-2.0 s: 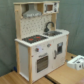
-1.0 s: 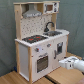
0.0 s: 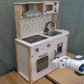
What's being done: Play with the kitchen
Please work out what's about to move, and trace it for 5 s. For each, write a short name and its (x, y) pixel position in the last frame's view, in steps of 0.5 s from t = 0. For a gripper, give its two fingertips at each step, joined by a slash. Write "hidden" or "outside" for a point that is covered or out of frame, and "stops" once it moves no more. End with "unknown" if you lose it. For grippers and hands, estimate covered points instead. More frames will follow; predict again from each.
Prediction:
gripper: (52, 60)/(57, 57) (49, 54)/(55, 52) (47, 52)/(53, 50) (44, 51)/(49, 49) (40, 52)/(46, 49) (38, 52)/(43, 50) (34, 52)/(39, 49) (36, 50)/(38, 49) (37, 50)/(37, 50) stops

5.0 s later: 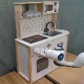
gripper: (37, 50)/(37, 50) (37, 50)/(37, 50) (37, 50)/(37, 50) (37, 50)/(37, 50) (37, 50)/(37, 50) (36, 48)/(37, 51) (35, 47)/(38, 52) (36, 49)/(39, 53) (38, 51)/(42, 55) (41, 53)/(45, 56) (45, 53)/(49, 56)

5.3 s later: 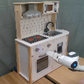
gripper: (47, 53)/(51, 56) (49, 49)/(54, 52) (51, 45)/(54, 48) (52, 45)/(55, 49) (53, 44)/(56, 48) (53, 43)/(55, 47) (51, 43)/(54, 47) (48, 44)/(51, 48) (47, 44)/(50, 47) (48, 46)/(48, 46) (48, 46)/(48, 46)

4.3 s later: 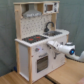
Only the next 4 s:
gripper: (48, 46)/(48, 46) (48, 46)/(48, 46) (48, 46)/(48, 46) (48, 46)/(48, 46) (48, 46)/(48, 46) (48, 46)/(48, 46) (48, 46)/(48, 46) (47, 46)/(50, 45) (46, 46)/(51, 45)

